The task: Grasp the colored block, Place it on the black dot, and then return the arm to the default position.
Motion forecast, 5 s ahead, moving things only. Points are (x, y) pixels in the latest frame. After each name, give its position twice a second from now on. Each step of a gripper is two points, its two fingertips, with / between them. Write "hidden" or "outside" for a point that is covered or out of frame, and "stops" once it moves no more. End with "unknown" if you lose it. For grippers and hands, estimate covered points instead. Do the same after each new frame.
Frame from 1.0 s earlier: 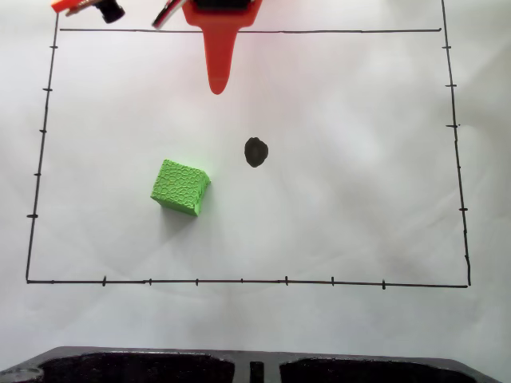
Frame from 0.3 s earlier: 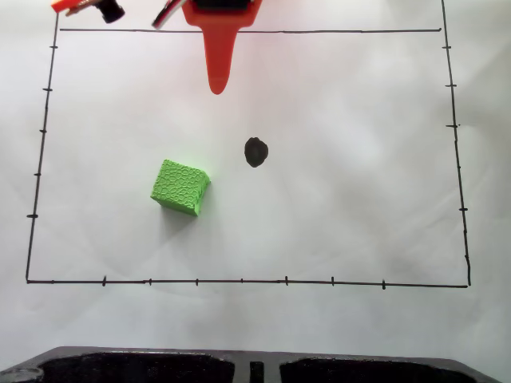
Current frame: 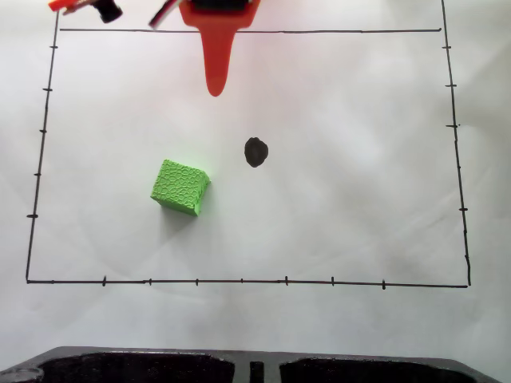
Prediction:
green textured block: (180, 188) (180, 188) (180, 188) (180, 188) (180, 188) (180, 188) (182, 189) (186, 180) (247, 171) (258, 158) (262, 152)
gripper: (214, 99)/(214, 99) (212, 102)/(212, 102) (188, 127)/(188, 127) (164, 146)/(157, 159) (174, 146)/(145, 202) (191, 161)/(165, 219) (194, 173)/(177, 209) (200, 169)/(191, 191) (253, 157)/(248, 181) (264, 131)/(263, 156) (259, 123)/(258, 162)

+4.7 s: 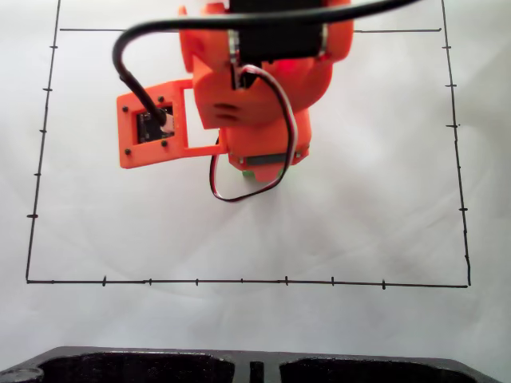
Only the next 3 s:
gripper: (259, 127)/(259, 152) (260, 117)/(259, 176) (268, 74)/(277, 173) (255, 8)/(284, 88) (237, 16)/(237, 16) (237, 65)/(237, 65) (236, 79)/(236, 80)

